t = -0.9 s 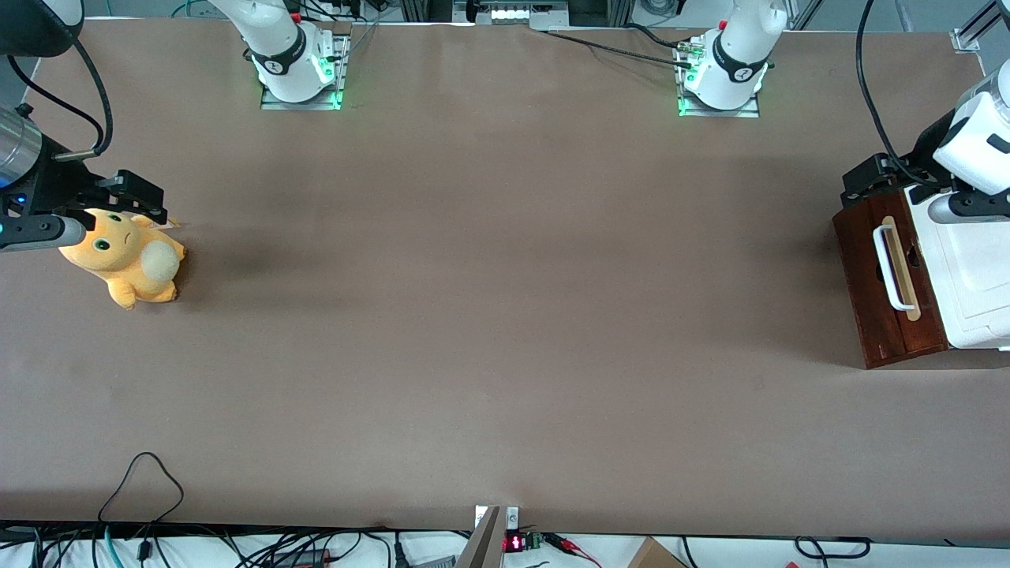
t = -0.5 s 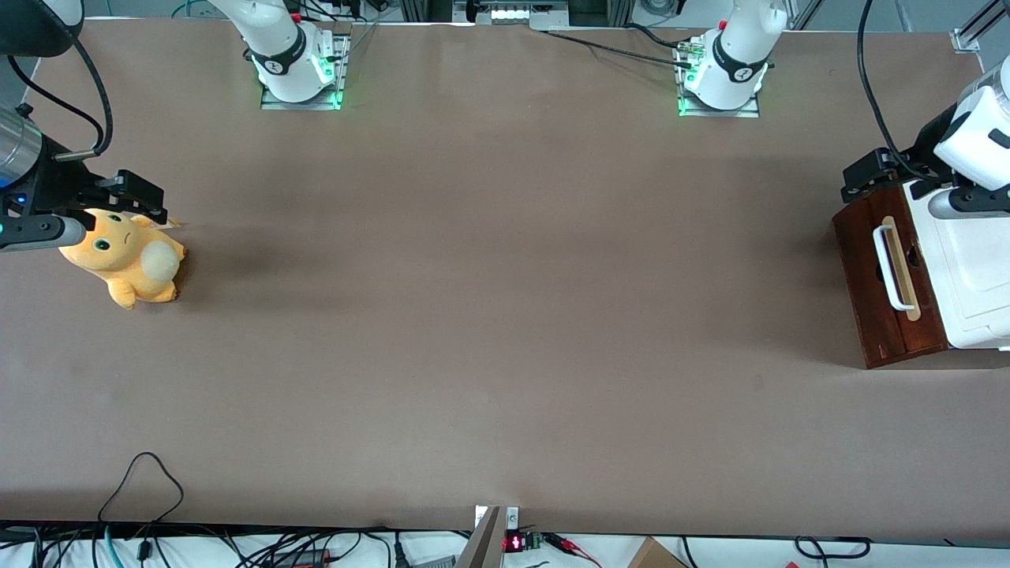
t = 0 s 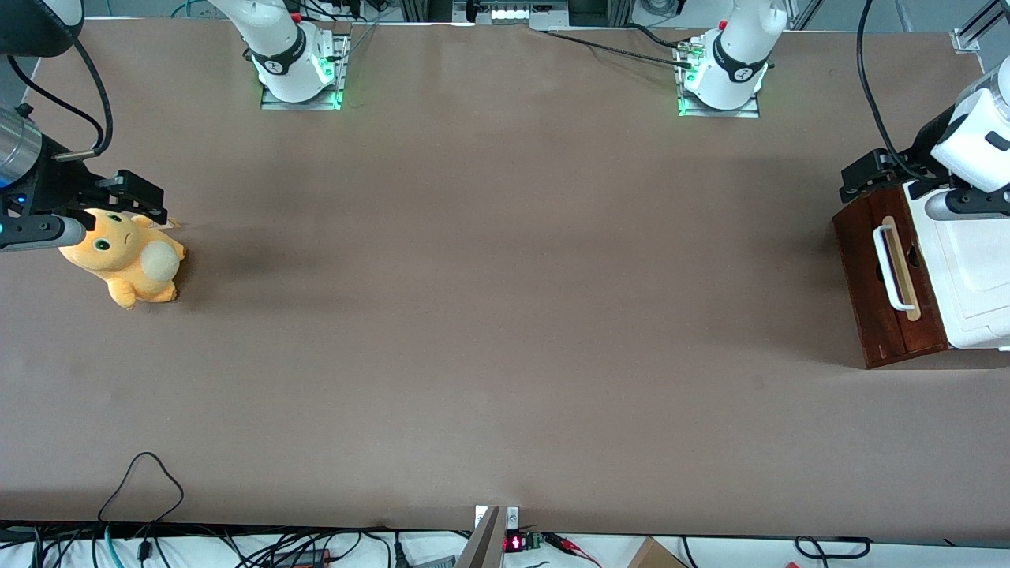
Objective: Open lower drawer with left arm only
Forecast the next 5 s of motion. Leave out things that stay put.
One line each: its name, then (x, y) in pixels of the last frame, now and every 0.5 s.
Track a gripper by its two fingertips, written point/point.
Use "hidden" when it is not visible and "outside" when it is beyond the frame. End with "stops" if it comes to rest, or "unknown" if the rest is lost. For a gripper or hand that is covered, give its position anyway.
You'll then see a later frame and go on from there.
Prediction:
gripper: (844, 197)/(908, 194) (843, 193)/(908, 191) (859, 193)/(926, 193) (885, 208)/(965, 198) (865, 227)/(926, 207) (851, 240)/(893, 222) (858, 251)/(892, 238) (847, 261)/(877, 247) (867, 267)/(895, 253) (866, 273)/(893, 260) (892, 273)/(916, 261)

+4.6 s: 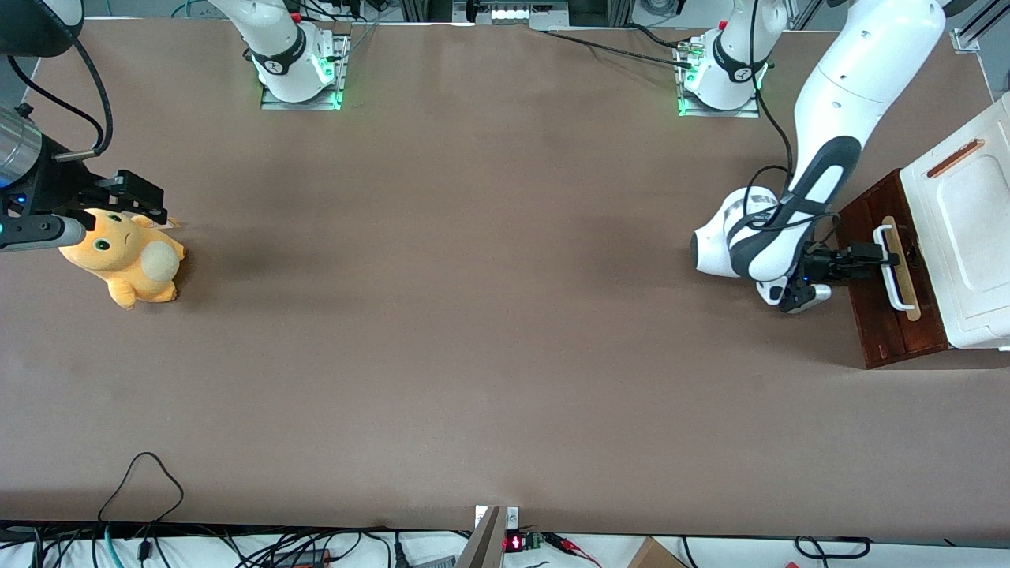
wooden drawer with white handle: (948, 267) (948, 267) (948, 267) (948, 267) (948, 267) (945, 267) (908, 269) (882, 270) stops
gripper: (874, 274)/(901, 261) (891, 273)/(910, 264) (892, 273)/(906, 266) (897, 272)/(910, 267) (901, 271)/(907, 268) (898, 272)/(905, 269) (859, 276)/(865, 273) (828, 280)/(834, 277) (812, 288)/(830, 279) (795, 290)/(833, 278) (775, 260)/(830, 245)

